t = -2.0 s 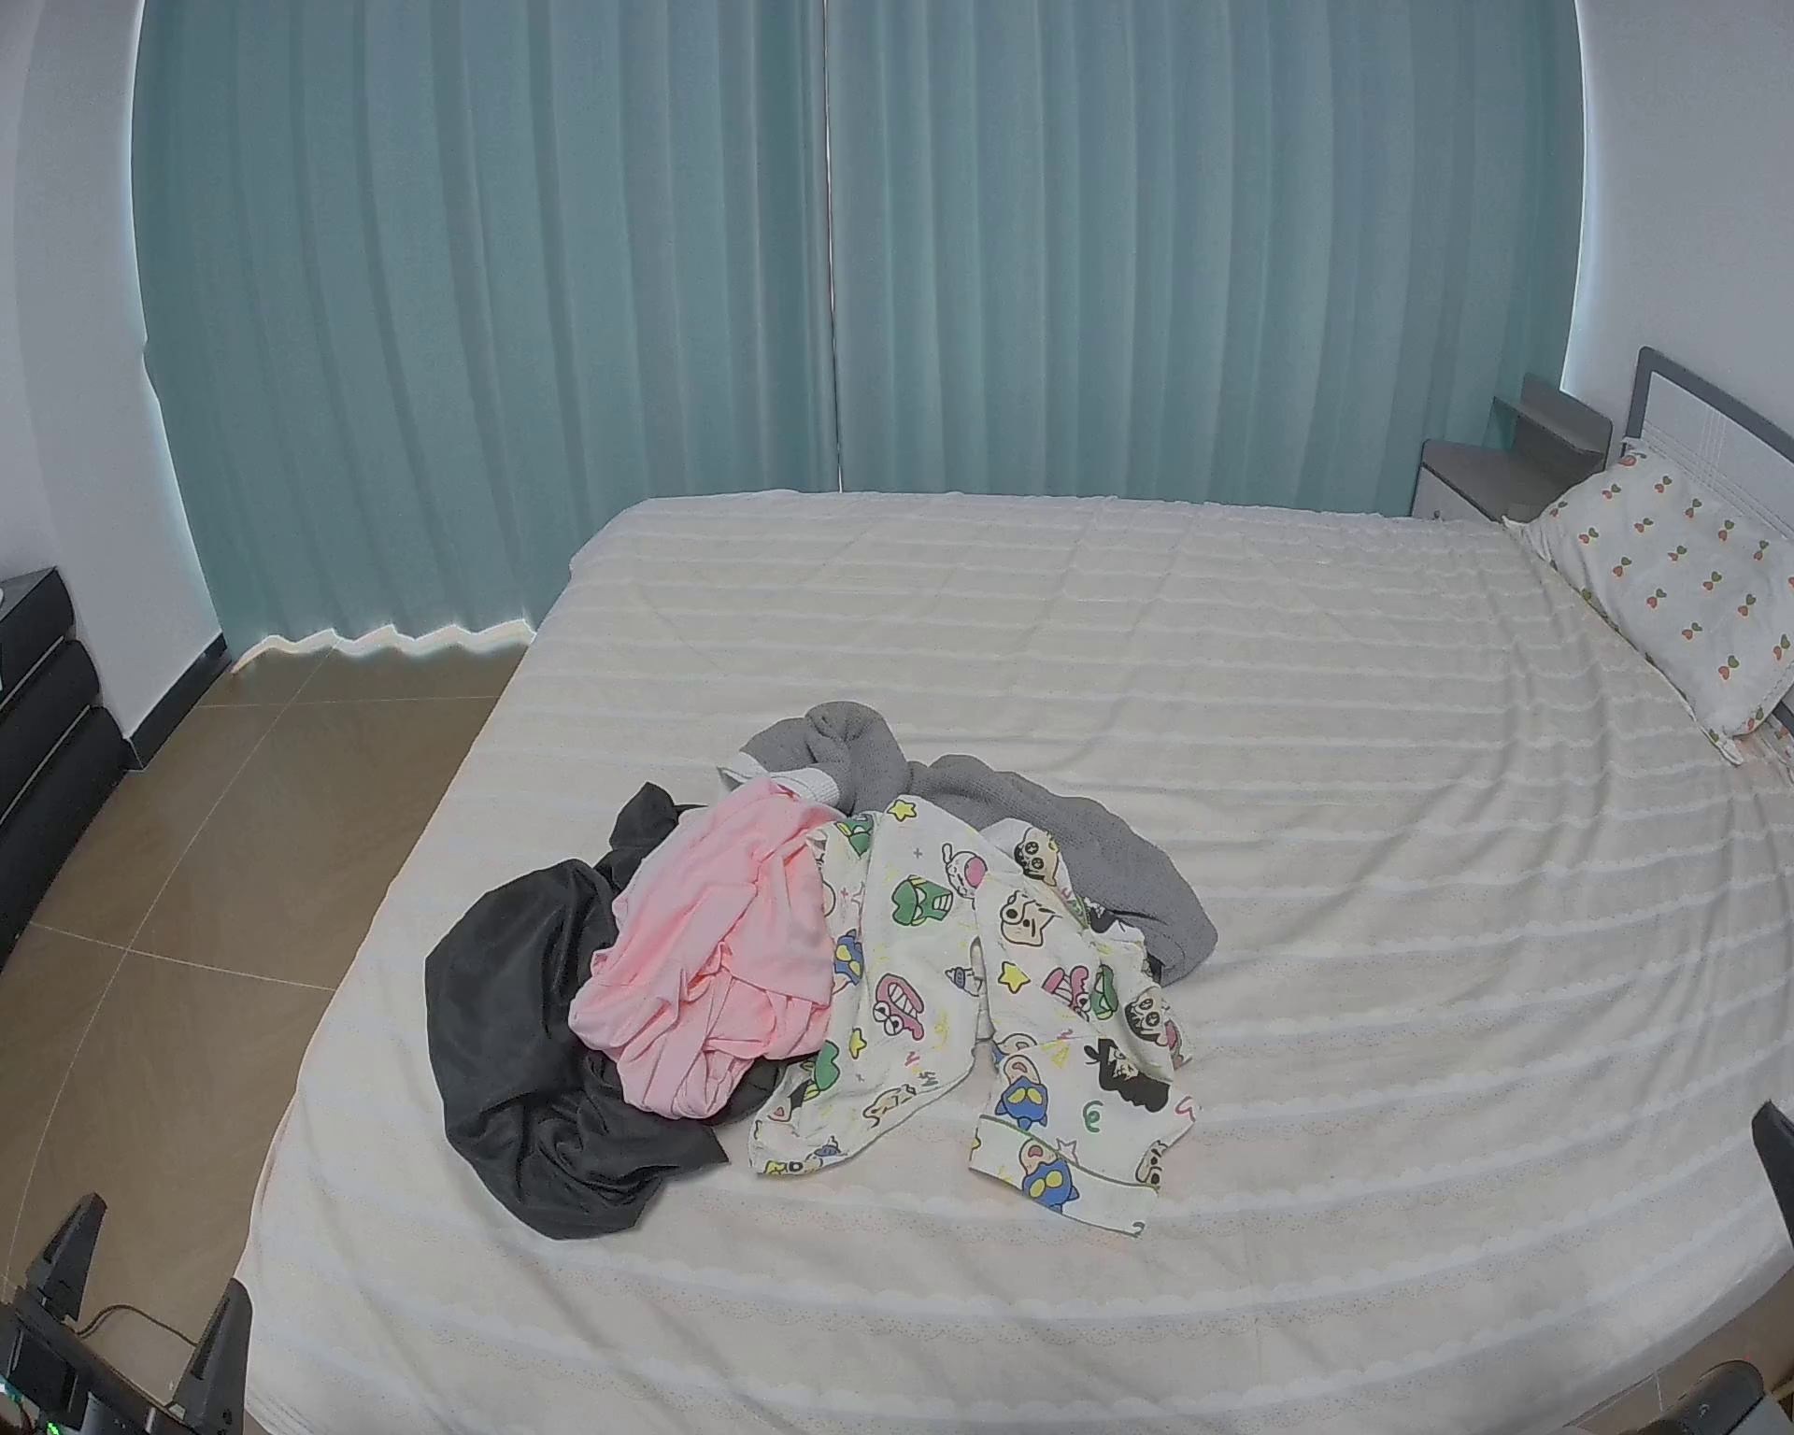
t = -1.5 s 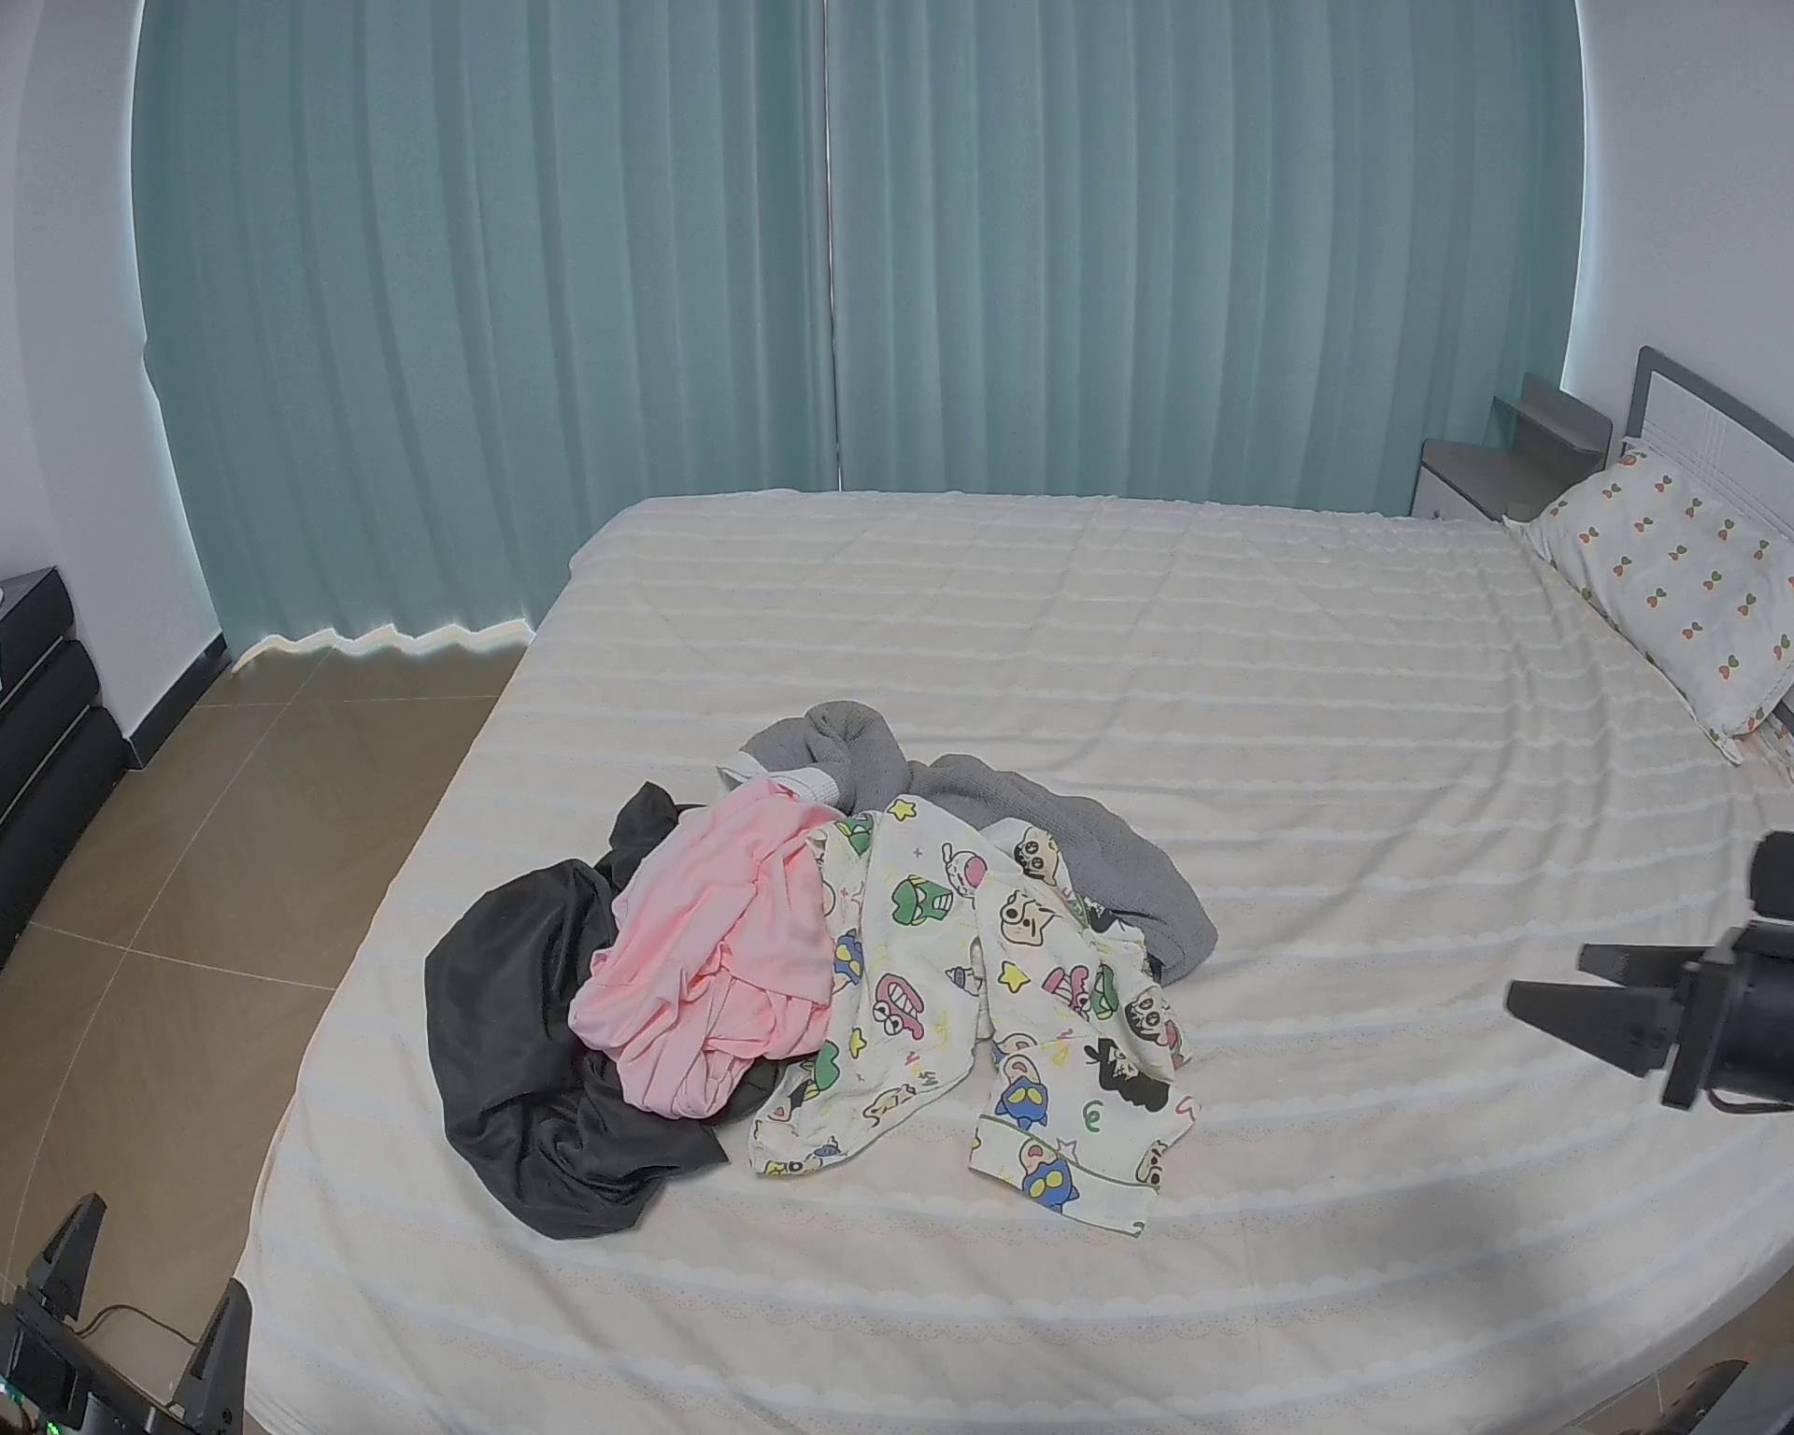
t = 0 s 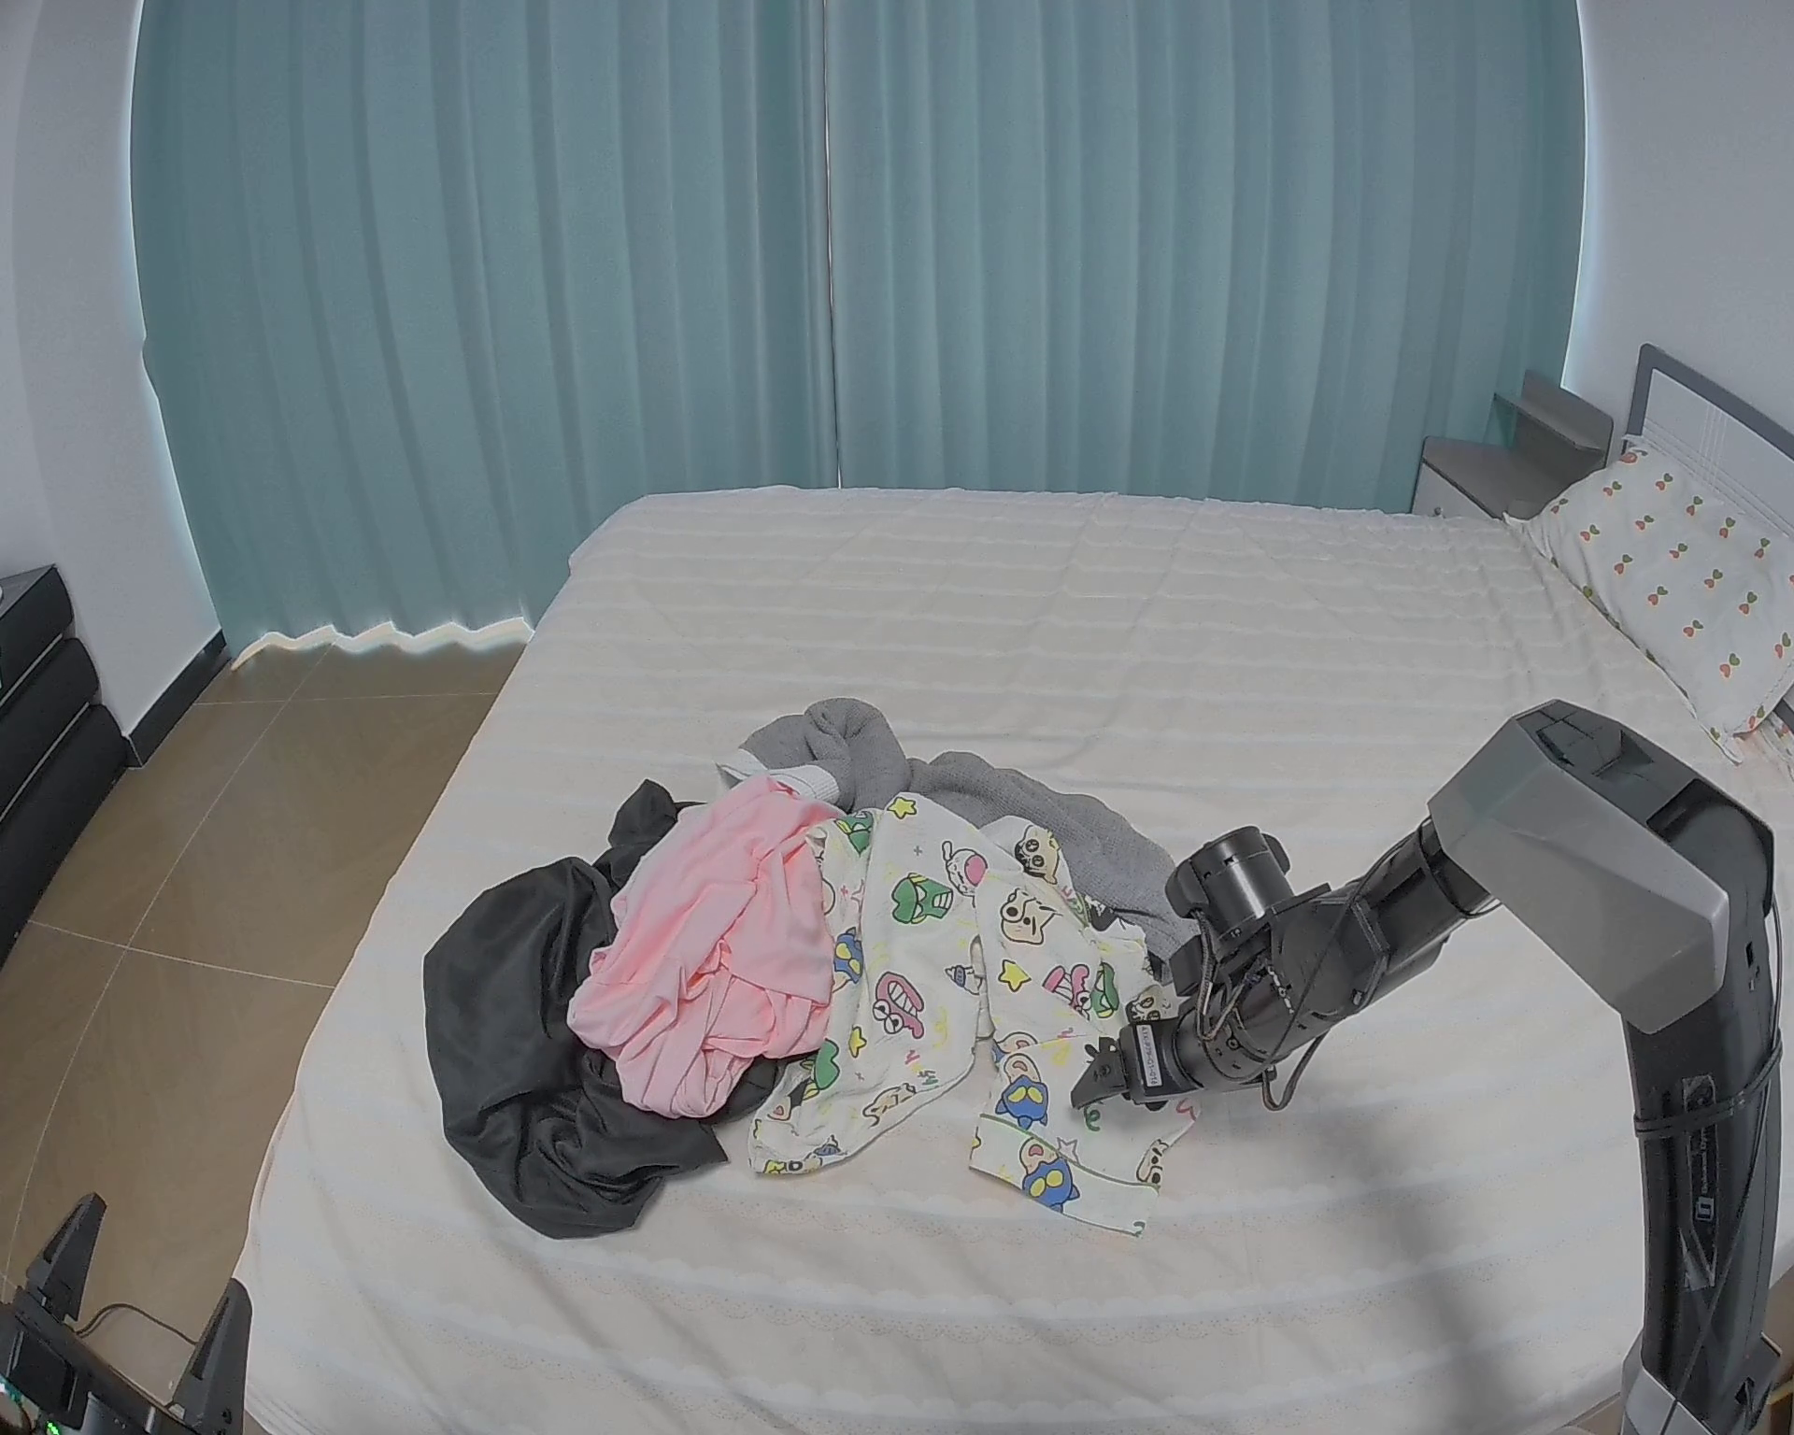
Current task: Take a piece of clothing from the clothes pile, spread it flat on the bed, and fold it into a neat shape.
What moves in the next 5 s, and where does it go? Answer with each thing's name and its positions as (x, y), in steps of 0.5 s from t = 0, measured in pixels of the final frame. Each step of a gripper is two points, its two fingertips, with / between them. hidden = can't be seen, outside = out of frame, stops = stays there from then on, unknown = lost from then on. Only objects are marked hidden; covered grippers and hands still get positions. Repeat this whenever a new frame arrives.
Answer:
white cartoon-print pajama shirt: (973, 1009) (973, 1009) (973, 1009) (971, 1005) (969, 987) (984, 972) (989, 959) (994, 946) (986, 940) (999, 1019) (1000, 1018)
robot's left gripper: (101, 1200)/(233, 1281) (101, 1200)/(233, 1281) (101, 1200)/(233, 1281) (101, 1200)/(233, 1281) (100, 1198)/(233, 1281) (23, 1063)/(126, 1196) (295, 919)/(411, 1036) (654, 948)/(794, 1026) (837, 1079)/(965, 1137) (785, 1103)/(907, 1149) (793, 1117)/(911, 1167)
robot's right gripper: (1078, 1093)/(1190, 1083) (1056, 1106)/(1170, 1088) (1095, 1118)/(1102, 1117) (1085, 1102)/(1091, 1102) (1109, 1002)/(1114, 1002) (1138, 912)/(1143, 913) (1096, 828)/(1100, 828) (1039, 709)/(1044, 711) (973, 660)/(977, 665) (1027, 803)/(1031, 807) (1020, 795)/(1024, 799)

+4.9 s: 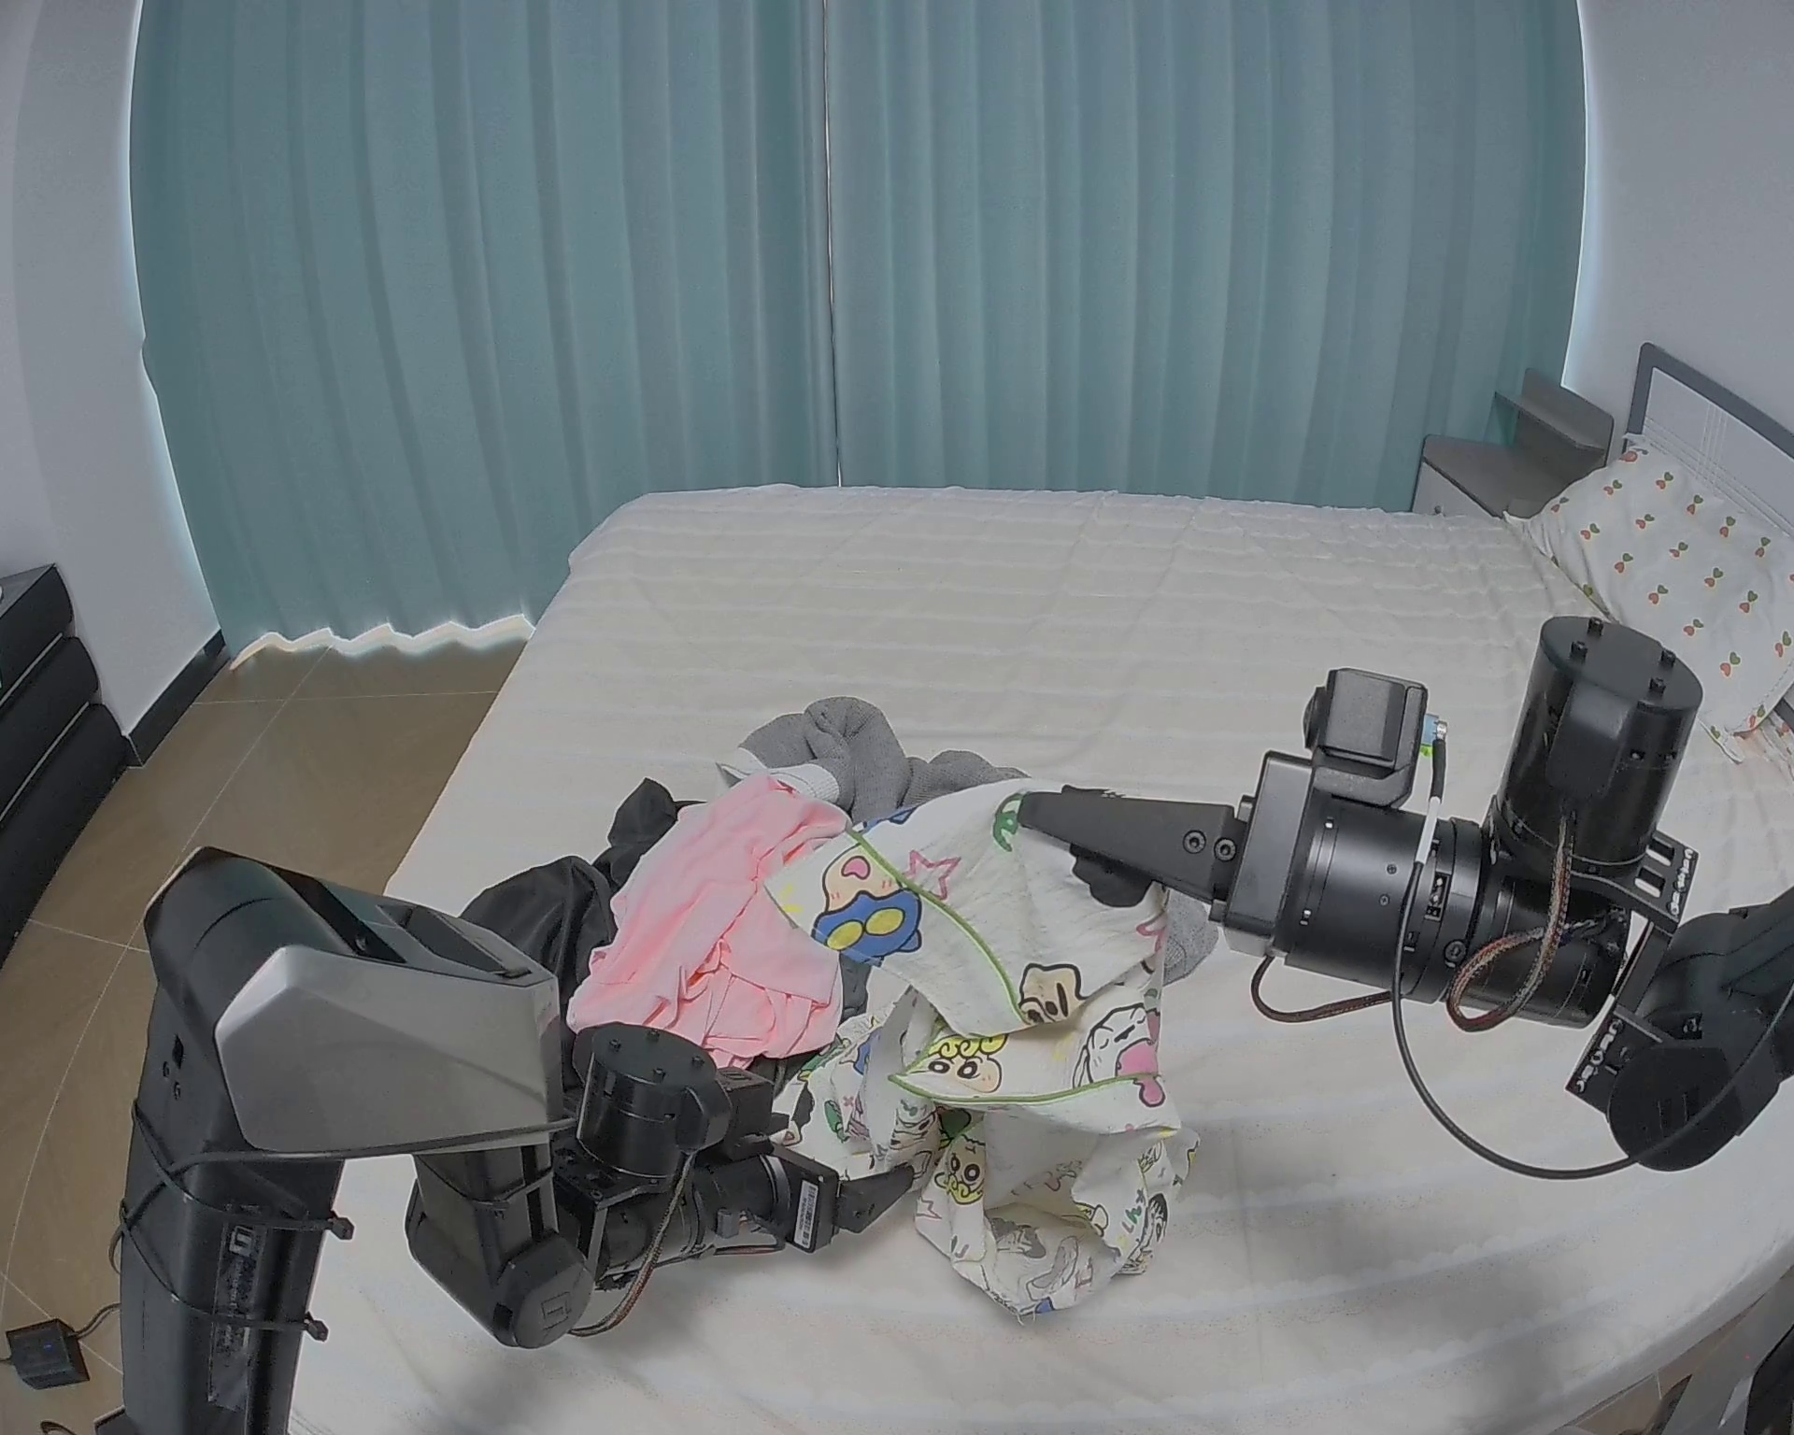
white cartoon-print pajama shirt: (1004, 1031) (992, 996) (990, 1008) (993, 1007) (1010, 1026) (1025, 1033) (1020, 981) (989, 882) (981, 891) (1004, 959) (1009, 950)
robot's left gripper: (786, 1115)/(905, 1163) (791, 1136)/(906, 1187) (812, 1126)/(923, 1175) (875, 1154)/(883, 1158) (859, 1130)/(864, 1131) (788, 927)/(793, 926) (701, 682)/(706, 680) (617, 552)/(622, 549) (651, 602)/(656, 599) (716, 732)/(721, 730) (684, 733)/(690, 730)
robot's right gripper: (1028, 804)/(1032, 807) (1025, 730)/(1028, 735) (999, 763)/(1002, 768) (995, 763)/(998, 769) (1034, 795)/(1037, 800) (1130, 844)/(1134, 847) (1199, 747)/(1204, 749) (1235, 610)/(1238, 613) (1225, 667)/(1229, 669) (1205, 706)/(1209, 708) (1236, 708)/(1239, 710)

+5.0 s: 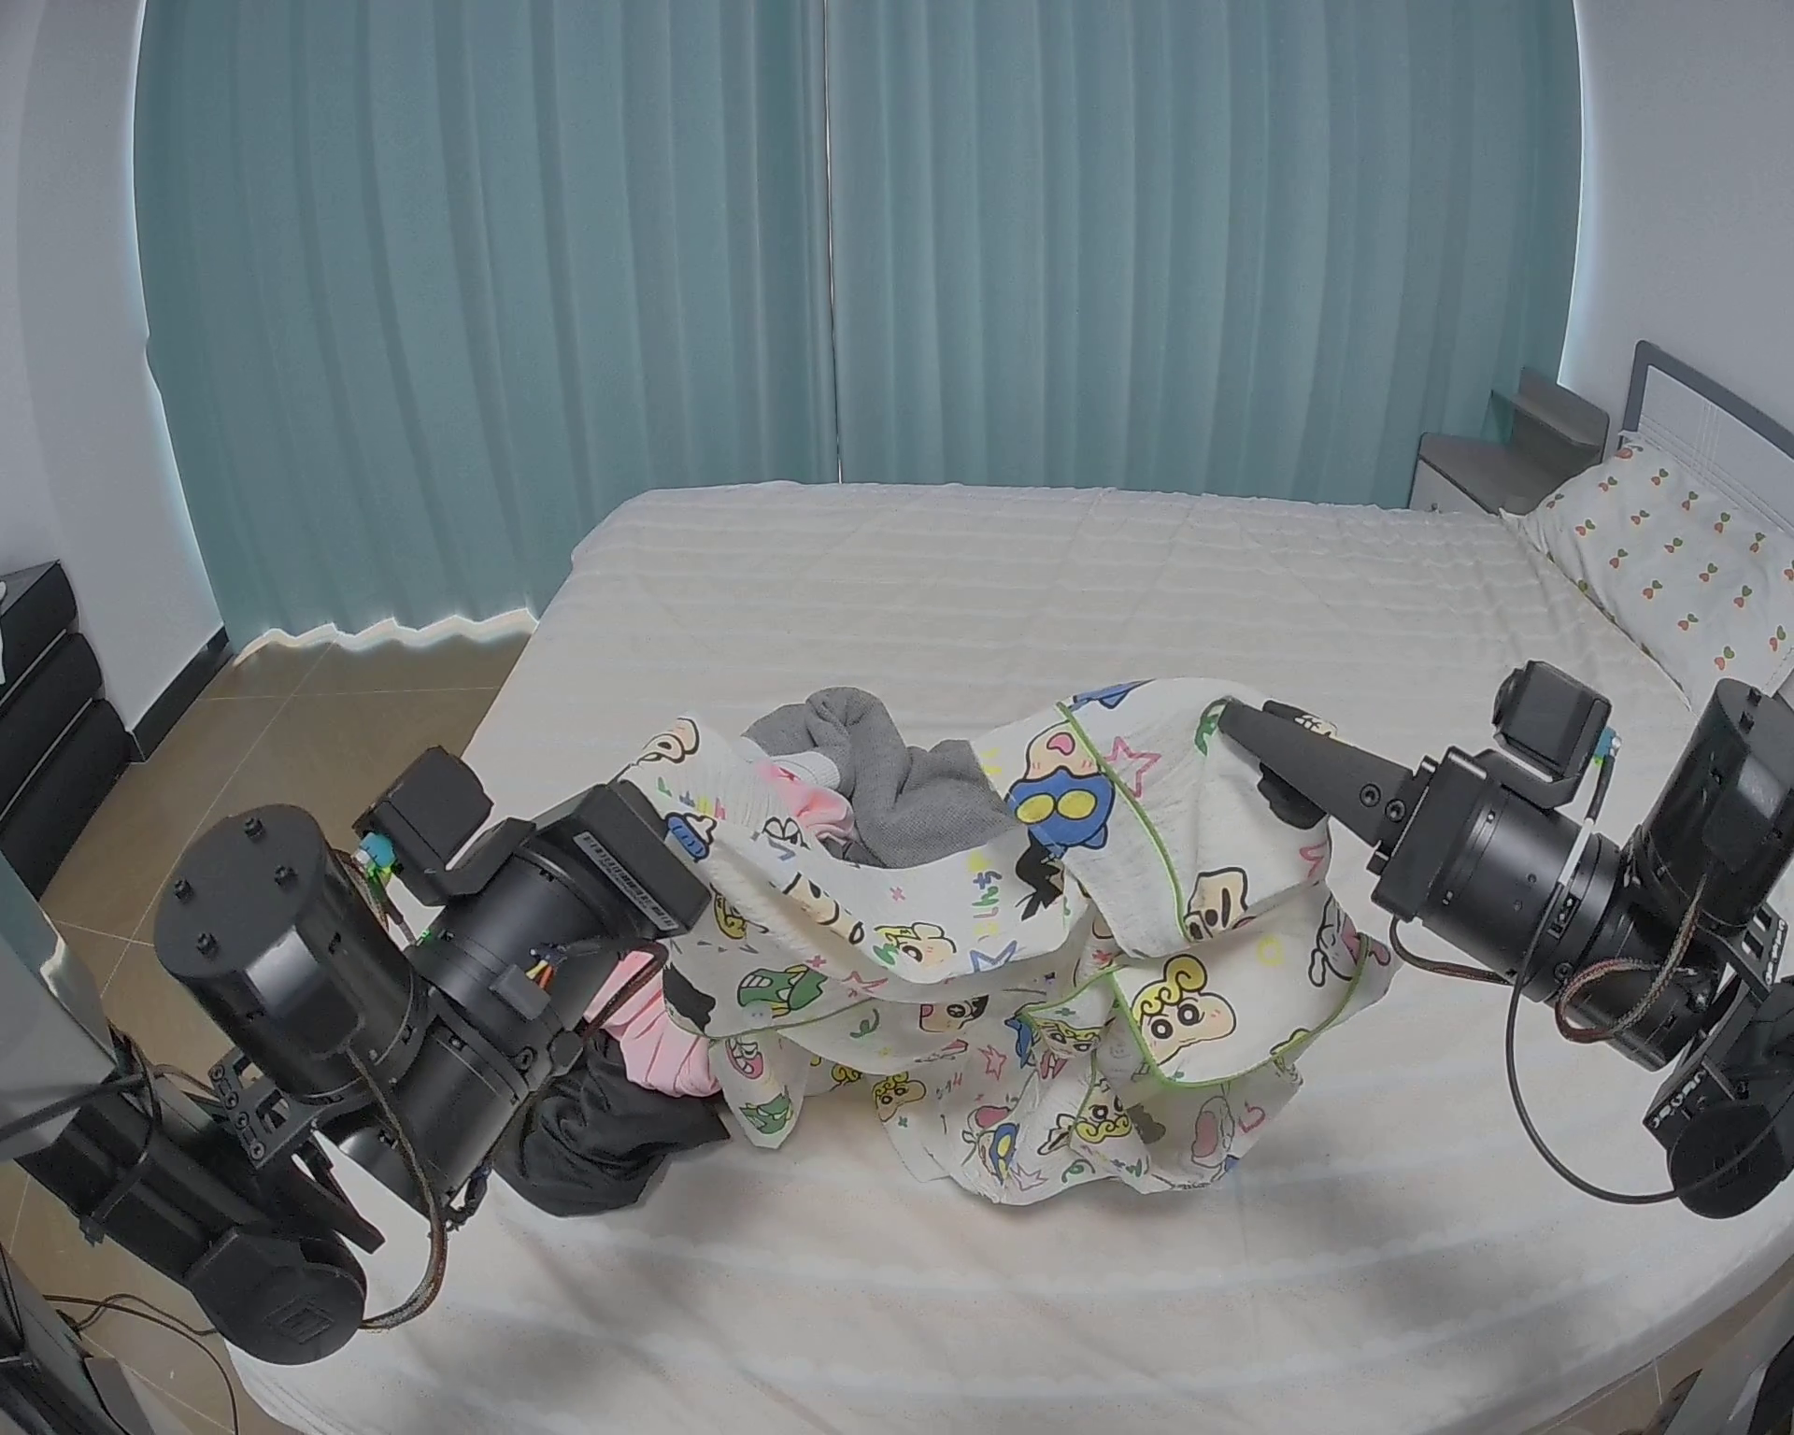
white cartoon-print pajama shirt: (1009, 950) (1033, 952) (1043, 951) (1067, 964) (1089, 983) (1127, 973) (1144, 975) (1149, 978) (1147, 992) (1162, 984) (1177, 976)
robot's left gripper: (684, 733)/(690, 730) (669, 718)/(674, 715) (683, 712)/(688, 708) (758, 709)/(764, 706) (862, 710)/(869, 707) (910, 672)/(916, 670) (950, 701)/(957, 698) (953, 709)/(960, 707) (937, 730)/(944, 728) (914, 733)/(921, 731) (858, 714)/(865, 712)
robot's right gripper: (1236, 708)/(1239, 710) (1284, 654)/(1286, 656) (1282, 653)/(1283, 655) (1302, 660)/(1303, 662) (1347, 643)/(1349, 646) (1414, 614)/(1415, 616) (1433, 620)/(1434, 623) (1432, 625)/(1433, 628) (1431, 640)/(1432, 643) (1453, 628)/(1454, 631) (1513, 610)/(1512, 613)

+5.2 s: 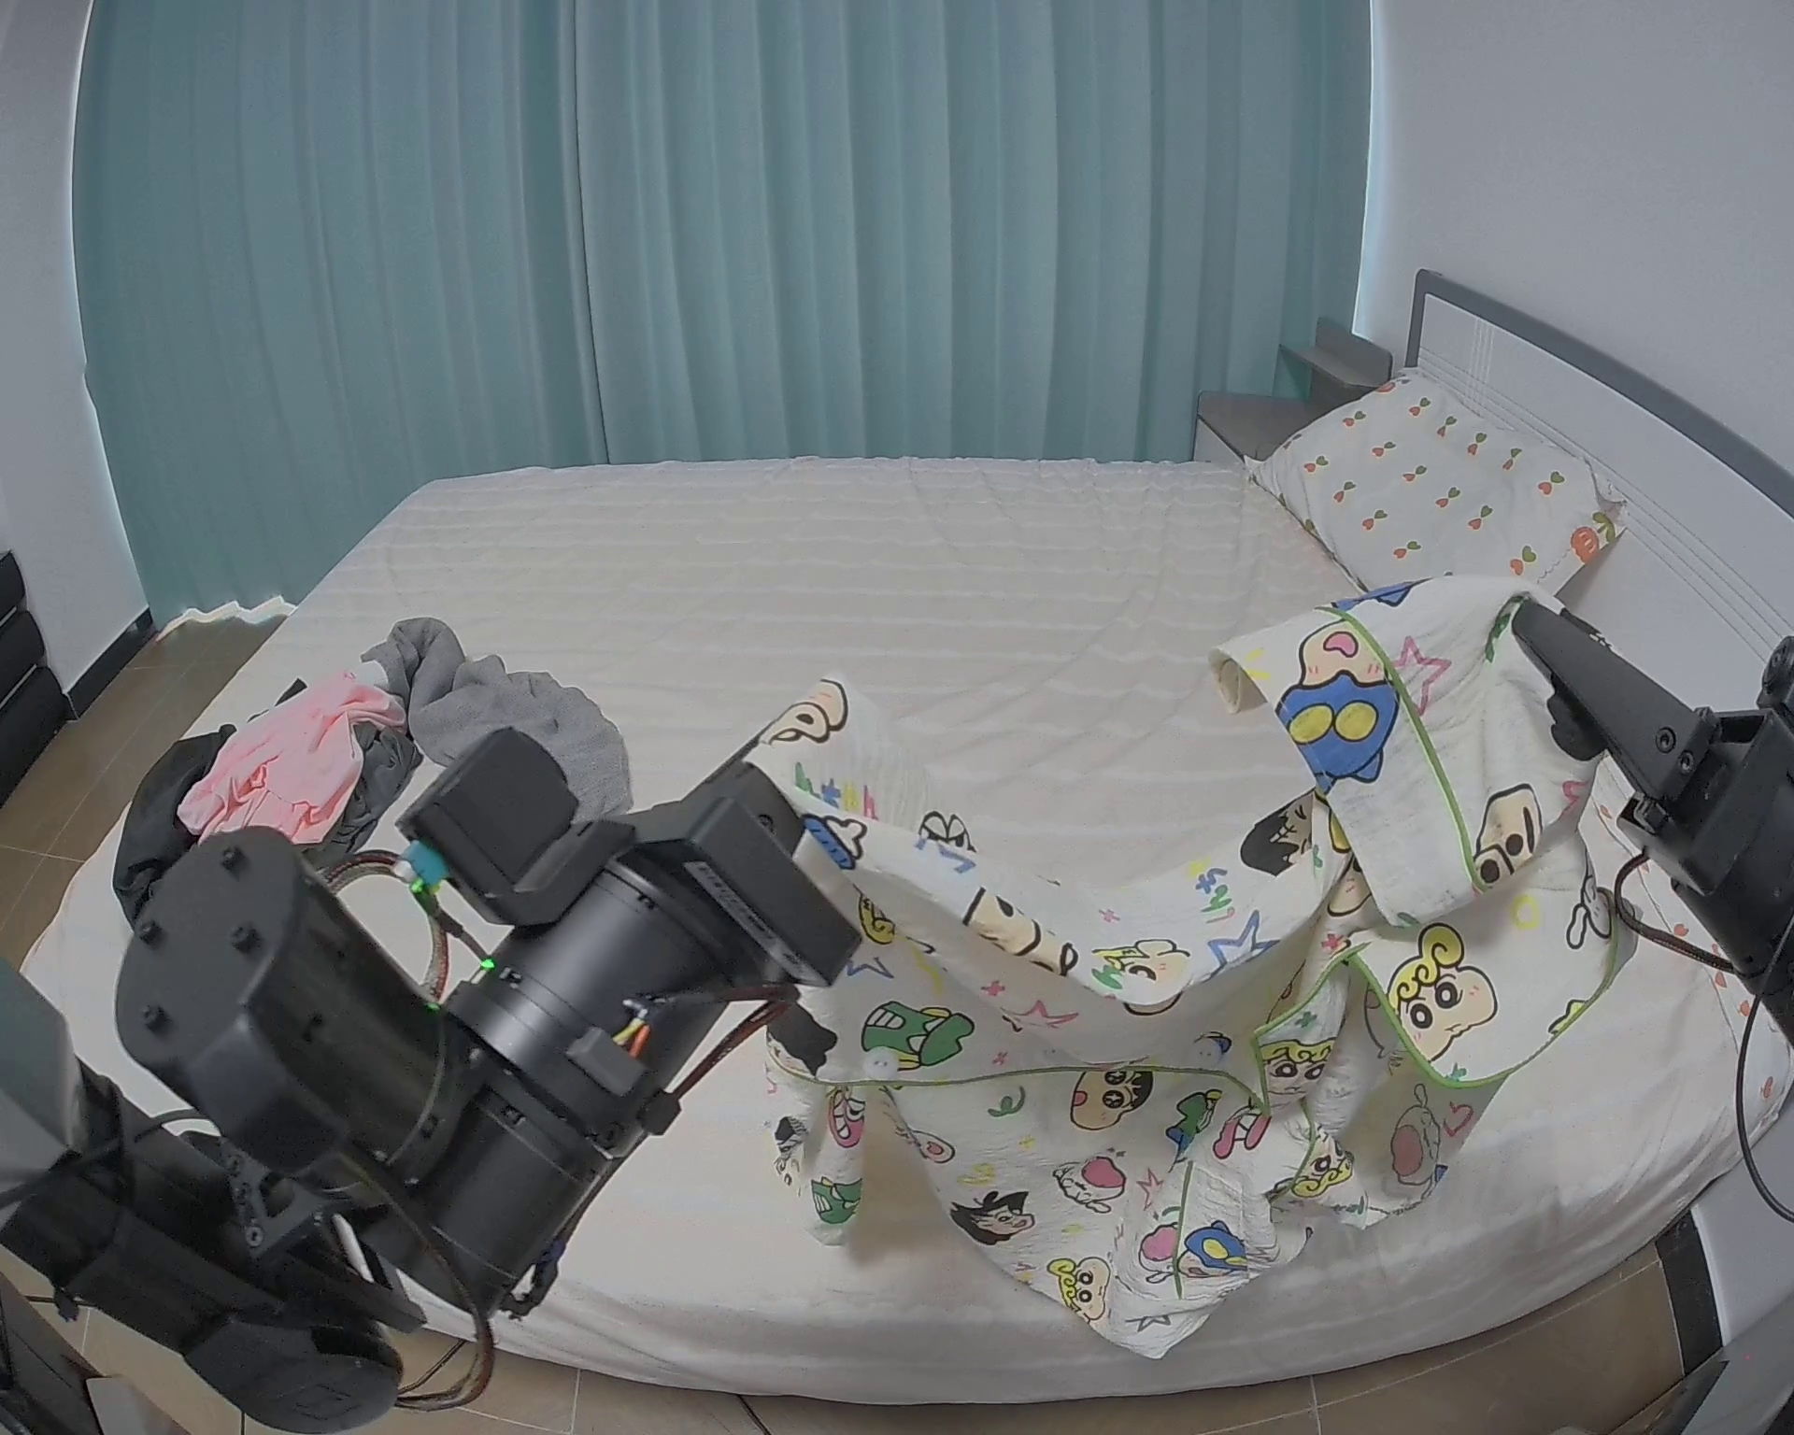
white cartoon-print pajama shirt: (1183, 972) (1177, 1036) (1150, 1114) (1123, 1140) (1108, 1153) (1093, 1166) (1078, 1159) (1063, 1153) (1048, 1146) stops
robot's left gripper: (824, 688)/(831, 686) (830, 821)/(837, 819) (800, 889)/(806, 888) (843, 850)/(849, 848) (861, 833)/(866, 831) (879, 831)/(884, 829) (880, 835)/(885, 833) (841, 857)/(846, 856) (726, 844)/(835, 800) (690, 853)/(799, 815) (686, 859)/(792, 803)
robot's right gripper: (1534, 611)/(1532, 614) (1549, 699)/(1546, 700) (1476, 849)/(1475, 849) (1366, 888)/(1368, 889) (1323, 851)/(1325, 853) (1281, 835)/(1285, 838) (1235, 831)/(1238, 834) (1206, 851)/(1213, 854) (1210, 806)/(1272, 845) (1249, 844)/(1309, 887) (1295, 977)/(1357, 1006)

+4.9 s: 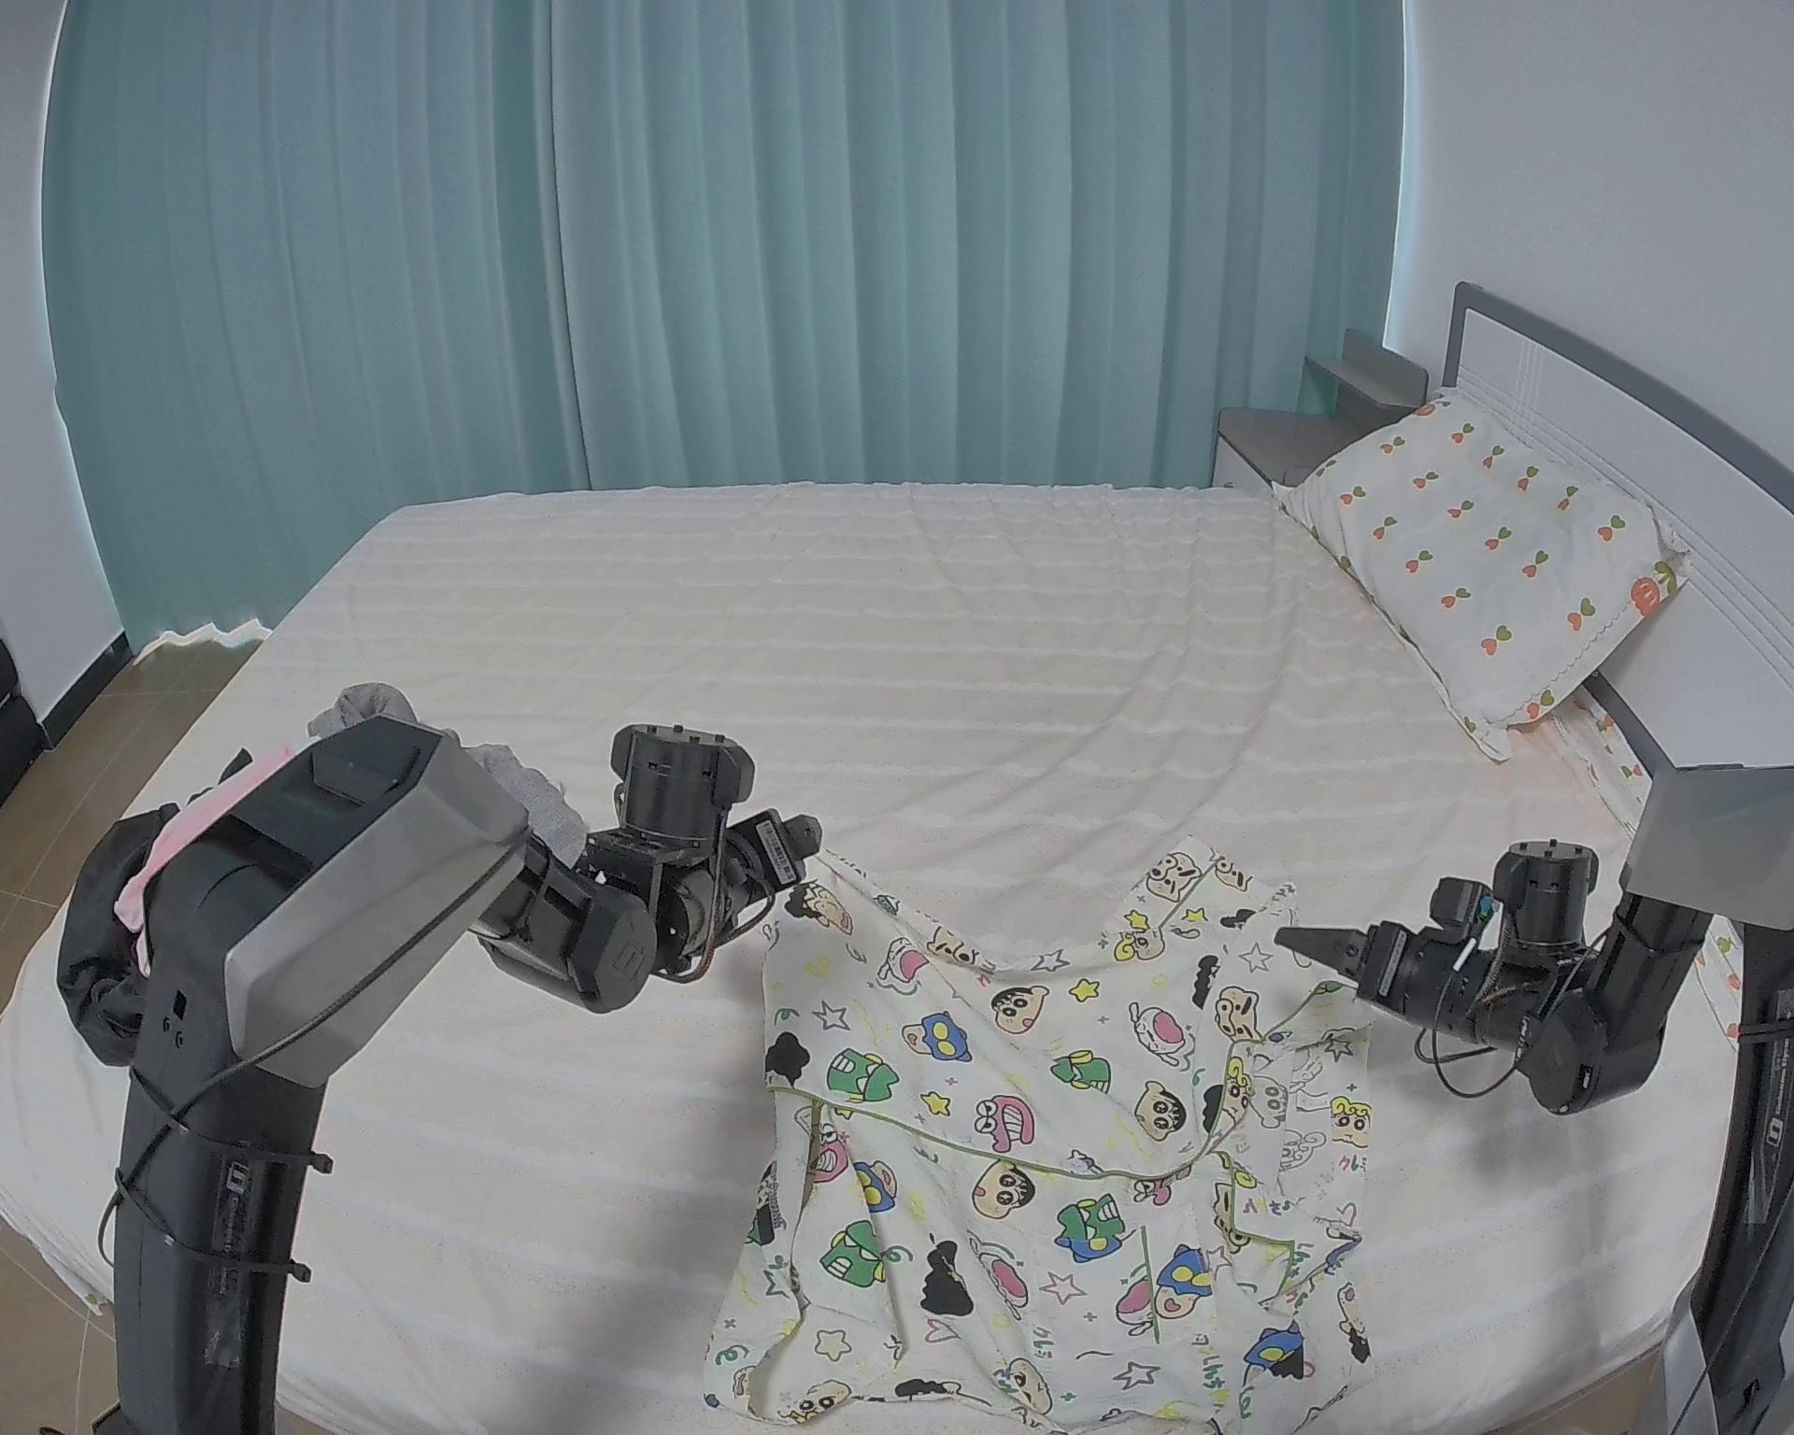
white cartoon-print pajama shirt: (1048, 1155) (1048, 1155) (1048, 1155) (1048, 1155) (1050, 1155) (1051, 1155) (1051, 1155) (1056, 1153) (1065, 1151) (1088, 1141) (1110, 1129)
robot's left gripper: (690, 870)/(797, 820) (722, 875)/(827, 806) (756, 930)/(865, 857) (733, 995)/(843, 928) (722, 1001)/(833, 933) (740, 1031)/(852, 964) (813, 1074)/(929, 1007) (819, 1077)/(937, 1012) (813, 1065)/(929, 999) (805, 1091)/(923, 1030) (798, 1102)/(916, 1042)
robot's right gripper: (1287, 948)/(1349, 979) (1314, 1022)/(1380, 1043) (1334, 1042)/(1393, 1063) (1254, 1000)/(1314, 1024) (1239, 945)/(1296, 984) (1302, 998)/(1362, 1029) (1317, 1094)/(1389, 1106) (1322, 1110)/(1338, 1111) (1370, 1098)/(1374, 1099) (1493, 1048)/(1496, 1049) (1523, 1022)/(1555, 1028)

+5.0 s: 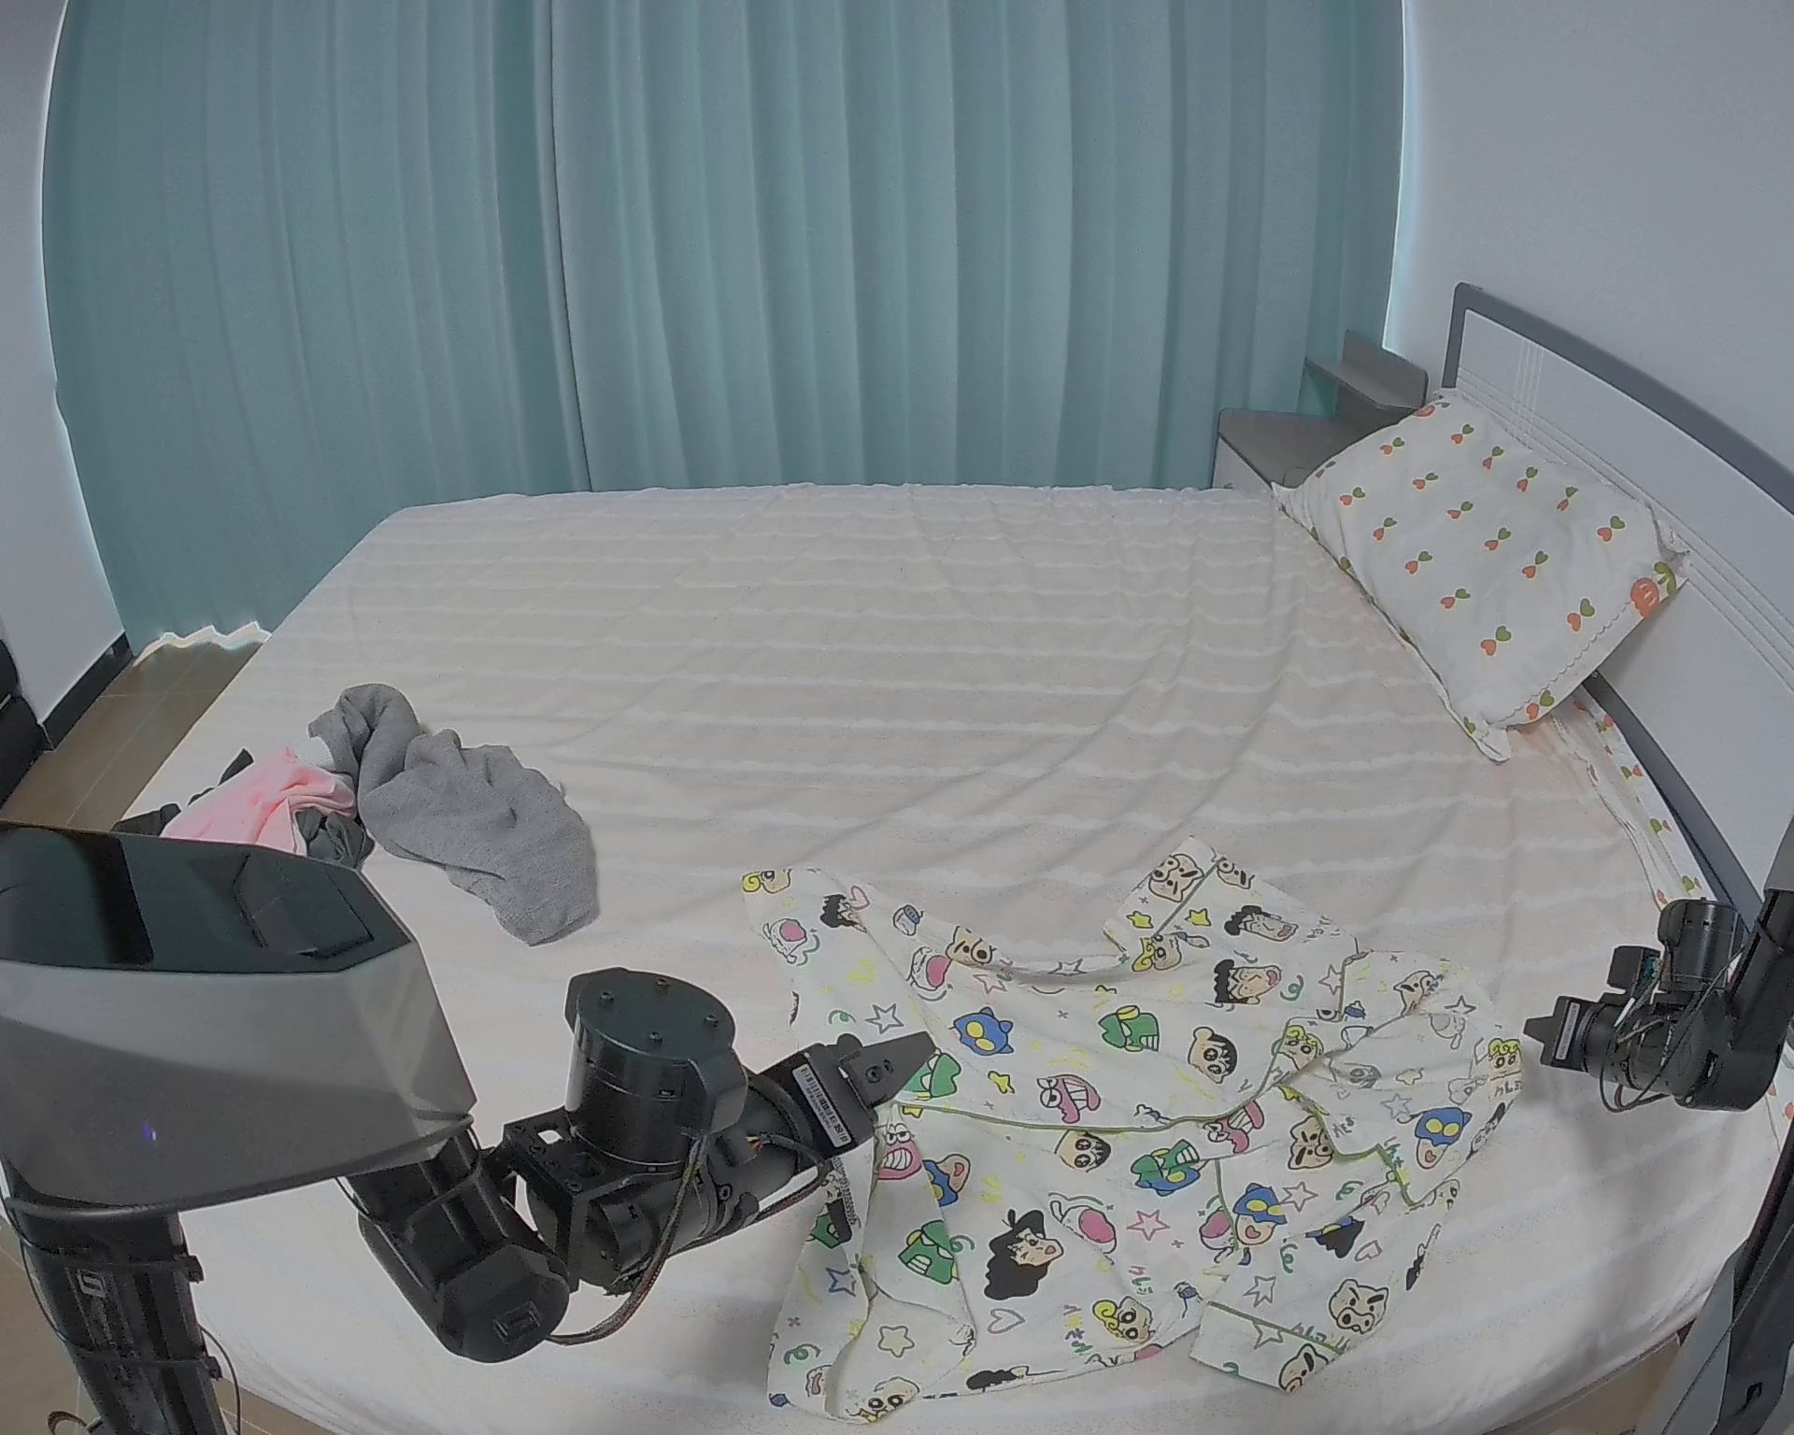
white cartoon-print pajama shirt: (1110, 1129) (1110, 1129) (1110, 1129) (1110, 1129) (1110, 1129) (1102, 1129) (1083, 1132) (1065, 1134) stops
robot's left gripper: (798, 1102)/(916, 1042) (773, 1154)/(898, 1109) (785, 1161)/(917, 1147) (789, 1168)/(919, 1158) (827, 1156)/(833, 1156) (740, 1125)/(745, 1124) (665, 1106)/(670, 1105) (578, 1110)/(691, 1075) (708, 1115)/(831, 1075) (771, 1159)/(902, 1181) (778, 1182)/(905, 1208)
robot's right gripper: (1523, 1022)/(1555, 1028) (1439, 1022)/(1516, 1034) (1219, 1066)/(1303, 1070) (1179, 1109)/(1266, 1109) (1179, 1121)/(1267, 1119) (1180, 1129)/(1268, 1127) (1177, 1134)/(1265, 1132) (1180, 1141)/(1268, 1139) stops

